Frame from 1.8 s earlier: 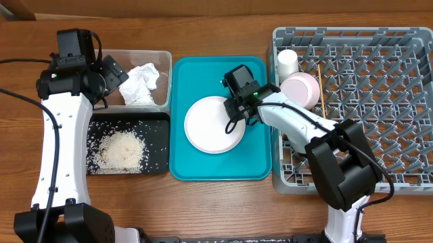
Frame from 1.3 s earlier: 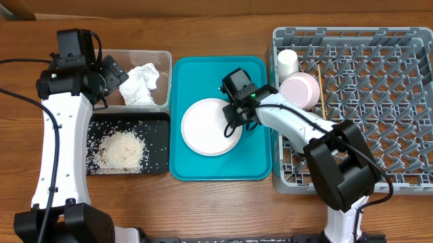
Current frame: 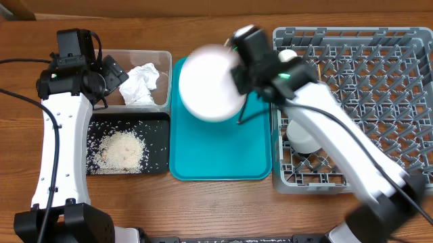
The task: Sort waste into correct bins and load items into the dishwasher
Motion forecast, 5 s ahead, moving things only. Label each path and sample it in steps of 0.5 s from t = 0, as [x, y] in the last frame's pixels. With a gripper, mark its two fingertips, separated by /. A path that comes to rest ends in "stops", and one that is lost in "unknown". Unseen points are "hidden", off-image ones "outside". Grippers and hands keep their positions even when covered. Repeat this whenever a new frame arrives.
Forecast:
pale pink plate: [212, 83] [355, 29] [369, 43] [363, 56] [357, 62] [355, 76] [354, 80] stops
robot's right gripper: [257, 62]/[257, 62] [377, 41]/[377, 41] [391, 53]/[391, 53] [382, 59]/[382, 59] [374, 61]/[375, 61] [354, 61]/[360, 61] [311, 64]/[334, 60] [259, 75]/[291, 67] [257, 75]/[289, 67] [273, 58]/[310, 49] [372, 88]/[432, 80]

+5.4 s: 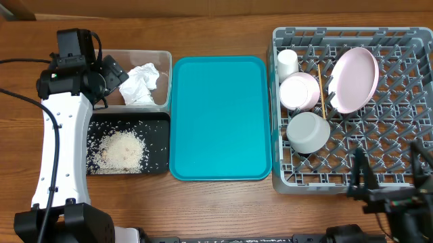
robot's left gripper: [88, 99]/[116, 75] [88, 99]/[116, 75] [88, 99]/[116, 75] [88, 99]/[116, 75] [88, 99]/[116, 75] [89, 99]/[117, 75] [141, 90]/[178, 75] [122, 157]/[157, 143] [117, 143]/[144, 133] [118, 143]/[145, 136] [113, 144]/[150, 142]
robot's right gripper: [359, 148]/[411, 141] [319, 136]/[360, 126] [303, 140]/[337, 132] stops

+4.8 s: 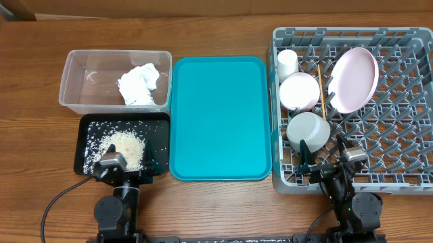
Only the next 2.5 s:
robot's left gripper: [114, 145]/[148, 141] [120, 142]/[156, 144] stops

